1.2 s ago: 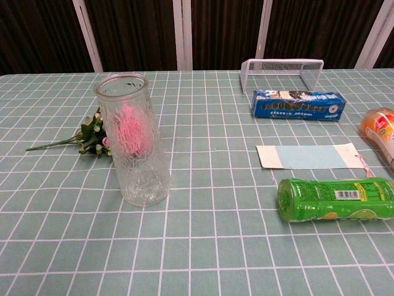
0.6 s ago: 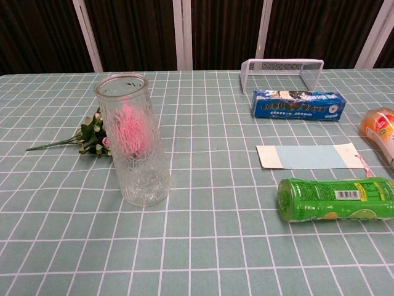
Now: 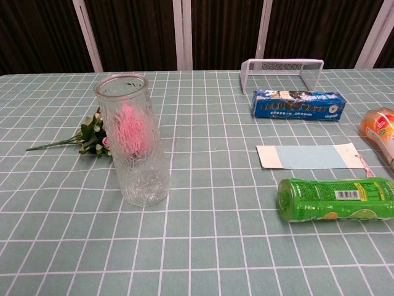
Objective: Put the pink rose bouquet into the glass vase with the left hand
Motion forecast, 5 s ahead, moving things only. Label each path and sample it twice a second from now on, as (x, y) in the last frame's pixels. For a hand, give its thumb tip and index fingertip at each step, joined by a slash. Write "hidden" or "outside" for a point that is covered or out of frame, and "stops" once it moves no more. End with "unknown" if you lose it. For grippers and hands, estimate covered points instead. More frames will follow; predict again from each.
pink rose bouquet: (103, 133) (103, 133) (103, 133) (103, 133) (103, 134) (102, 135) (97, 116) (63, 37) (69, 13) (84, 9) (98, 9)
left robot hand: outside outside (37, 143)/(61, 88) (93, 153)/(114, 106) (108, 155)/(127, 115) (110, 153)/(124, 121) (103, 137)/(117, 100) (75, 53)/(77, 15) outside outside outside

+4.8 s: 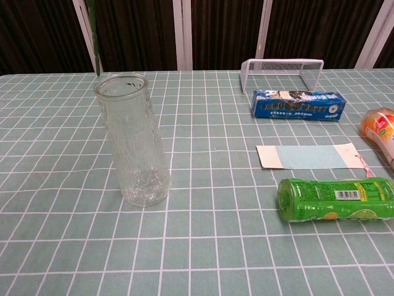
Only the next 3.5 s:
pink rose bouquet: (92, 9) (108, 9) (115, 26) (111, 34) (94, 37) (90, 43) stops
left robot hand: outside outside (138, 15)/(126, 3) (128, 39)/(117, 14) (72, 61)/(70, 22) (33, 86)/(29, 31) outside outside

